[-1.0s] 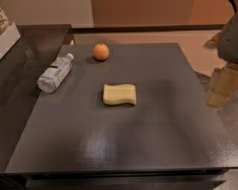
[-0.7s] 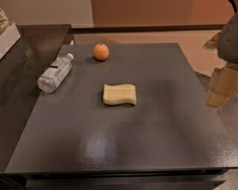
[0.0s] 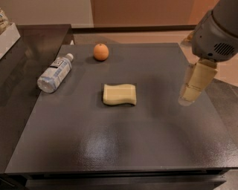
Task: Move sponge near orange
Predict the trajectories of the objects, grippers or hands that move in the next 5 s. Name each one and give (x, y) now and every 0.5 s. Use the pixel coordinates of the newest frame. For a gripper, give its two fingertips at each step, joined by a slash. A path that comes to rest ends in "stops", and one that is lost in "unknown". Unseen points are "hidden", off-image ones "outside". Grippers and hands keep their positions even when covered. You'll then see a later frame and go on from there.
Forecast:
yellow sponge: (119, 95) (119, 95) (119, 95) (119, 95) (119, 95) (119, 95) (119, 96) (118, 90) (116, 79) (118, 67) (119, 59)
robot gripper: (184, 103)/(183, 45) (156, 104)/(154, 51) (139, 107)/(137, 57) (130, 111)/(128, 64) (128, 115)/(124, 70) (125, 115)/(121, 77) (122, 108)/(120, 89) (121, 99)/(119, 83) (119, 86)/(118, 71) (120, 75)/(120, 60) (120, 67)/(121, 53)

